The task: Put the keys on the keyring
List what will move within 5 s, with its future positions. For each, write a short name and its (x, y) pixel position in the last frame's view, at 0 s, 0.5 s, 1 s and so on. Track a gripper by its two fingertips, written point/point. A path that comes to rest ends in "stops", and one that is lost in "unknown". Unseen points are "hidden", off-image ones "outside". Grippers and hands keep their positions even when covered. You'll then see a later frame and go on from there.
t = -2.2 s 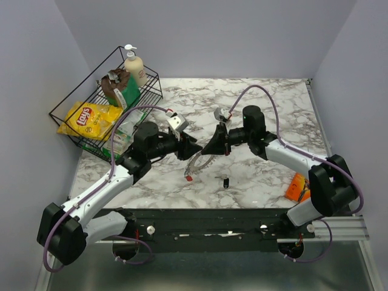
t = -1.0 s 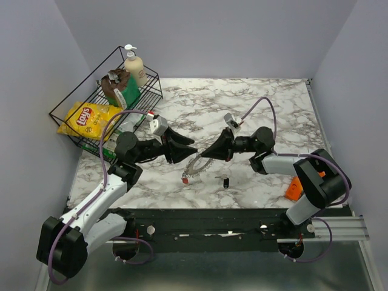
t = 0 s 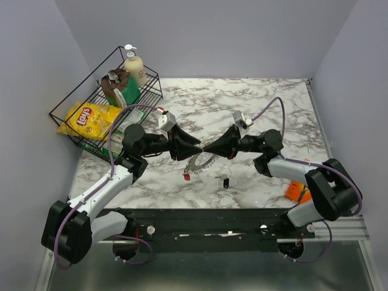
red-tagged key: (187, 176) (191, 176) (196, 175) (196, 175) (193, 176) (190, 177) (190, 178) (190, 182) (190, 181) (190, 182) (188, 178)
robot's left gripper: (200, 141)/(202, 149) (202, 144)/(204, 150) (203, 146)/(203, 148) (204, 146)/(204, 146) (204, 149)/(204, 149) (205, 147)/(205, 147) (204, 147)/(204, 147) (205, 151)/(205, 151) (207, 152)/(207, 152) (207, 153)/(207, 153) (203, 138)/(209, 147)
robot's right gripper: (204, 148)/(204, 148) (205, 148)/(205, 148) (205, 148)/(205, 148) (206, 149)/(206, 149) (205, 149)/(204, 147) (207, 148)/(206, 143) (210, 151)/(210, 147) (210, 154)/(210, 150) stops

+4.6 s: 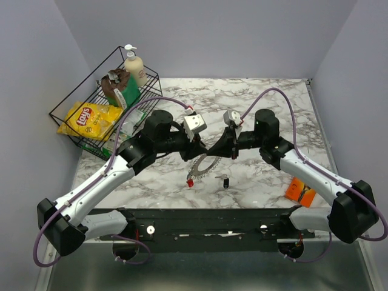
red-tagged key: (190, 182) (188, 178) (187, 182) (191, 188) (194, 189) stops
robot's left gripper: (206, 146)/(208, 150) (202, 138)/(208, 147) (196, 142)/(202, 149) (198, 145)/(202, 151) (197, 150)/(200, 155) (197, 153)/(199, 157) (197, 157)/(199, 159) (197, 158)/(198, 160) (196, 155)/(198, 159) (196, 160)/(198, 163) (197, 160)/(198, 163)
robot's right gripper: (207, 153)/(207, 153) (208, 154)/(208, 154) (203, 159)/(203, 159) stops

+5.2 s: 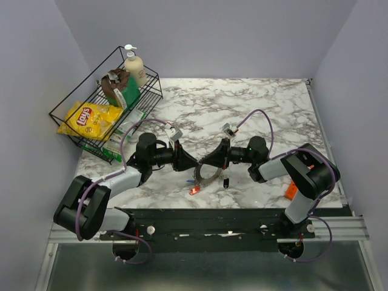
large metal keyring: (207, 172) (208, 172) (209, 173) (207, 172) (204, 169) (200, 168) (192, 161) (189, 160) (188, 168) (187, 167) (189, 160)
red-tagged key: (195, 190) (194, 189) (193, 189) (191, 188) (190, 184) (178, 171) (174, 173) hidden hidden (156, 159) hidden
robot's left gripper: (197, 160)/(199, 163) (199, 159)/(200, 162) (201, 160)/(201, 161) (200, 160)/(200, 160) (197, 158)/(197, 158) (195, 155)/(195, 155) (184, 152)/(184, 152) (181, 152)/(181, 152) (182, 154)/(182, 154) (183, 154)/(183, 154) (185, 147)/(185, 147)
robot's right gripper: (201, 160)/(201, 160) (201, 161)/(201, 161) (201, 161)/(201, 161) (201, 160)/(201, 160) (200, 161)/(200, 157) (204, 154)/(204, 146) (207, 153)/(208, 141) (207, 154)/(209, 141) (207, 153)/(208, 141) (205, 150)/(207, 137) (204, 142)/(207, 132)

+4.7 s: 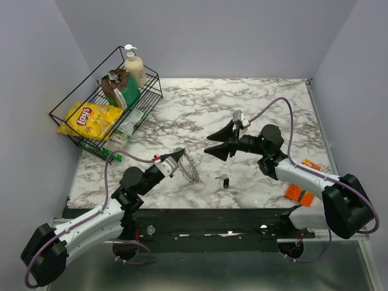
large metal keyring: (187, 165) (190, 155) (192, 155) (194, 155) (192, 156) (191, 157) (191, 158) (191, 158) (190, 159) (188, 160) (192, 158)
red-tagged key: (156, 159) hidden hidden (177, 163) (177, 169) (177, 173) (177, 173) (176, 172) (173, 170) (171, 169) (174, 167)
robot's left gripper: (185, 150)/(185, 150) (184, 141)/(184, 141) stops
robot's right gripper: (205, 149)/(207, 137) (201, 137)/(206, 129) (192, 139)/(195, 136) (187, 141)/(190, 138) (187, 143)/(190, 140) (188, 144)/(189, 142) (189, 143)/(189, 143) (188, 144)/(191, 141) (187, 148)/(189, 145) (187, 147)/(187, 147) (190, 145)/(190, 145)

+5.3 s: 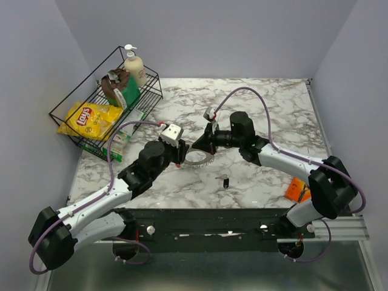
large metal keyring: (196, 157) (195, 161) (194, 164) (192, 166) (195, 169) (198, 163) (200, 159) (201, 159) (200, 167) (200, 170) (201, 170)
red-tagged key: (178, 165) (177, 171) (178, 177) (178, 179) (185, 186) (190, 177) (192, 173) (191, 172) (189, 181) (190, 185) (190, 186)
robot's left gripper: (181, 141)/(189, 145) (184, 142)/(193, 149) (186, 147)/(192, 156) (192, 155)/(194, 165) (197, 158)/(197, 170) (194, 158)/(196, 168) (196, 154)/(198, 164) (197, 153)/(199, 161) (196, 150)/(198, 158) (195, 151)/(198, 159) (193, 159)/(196, 165)
robot's right gripper: (192, 146)/(192, 146) (194, 149)/(194, 149) (197, 154)/(197, 154) (198, 154)/(198, 154) (199, 154)/(199, 154) (199, 154)/(199, 154) (199, 153)/(199, 153) (199, 154)/(199, 154) (198, 155)/(198, 155) (199, 159)/(199, 159) (199, 160)/(199, 160)

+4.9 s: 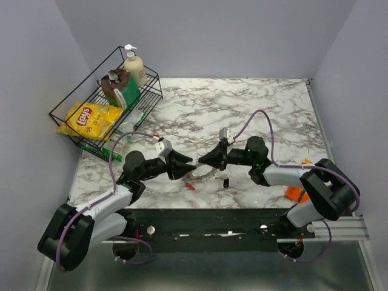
large metal keyring: (201, 170) (202, 171) (202, 171) (203, 170) (204, 174) (201, 173) (197, 172) (193, 170) stops
red-tagged key: (190, 186) (190, 186) (190, 186) (191, 185) (185, 184) (183, 186) (184, 188) (183, 189) (180, 189) (184, 190) (183, 190)
robot's left gripper: (193, 159)/(196, 166) (194, 159)/(197, 165) (196, 159)/(200, 167) (200, 161)/(201, 163) (201, 162)/(201, 162) (196, 160)/(196, 160) (189, 158)/(189, 158) (185, 162)/(185, 162) stops
robot's right gripper: (199, 159)/(199, 159) (200, 160)/(200, 160) (200, 160)/(200, 160) (200, 160)/(200, 160) (201, 160)/(201, 160) (200, 161)/(204, 147) (204, 153)/(212, 140) (210, 155)/(223, 147) (218, 162)/(233, 158) (223, 173)/(238, 171) (222, 174)/(231, 173)

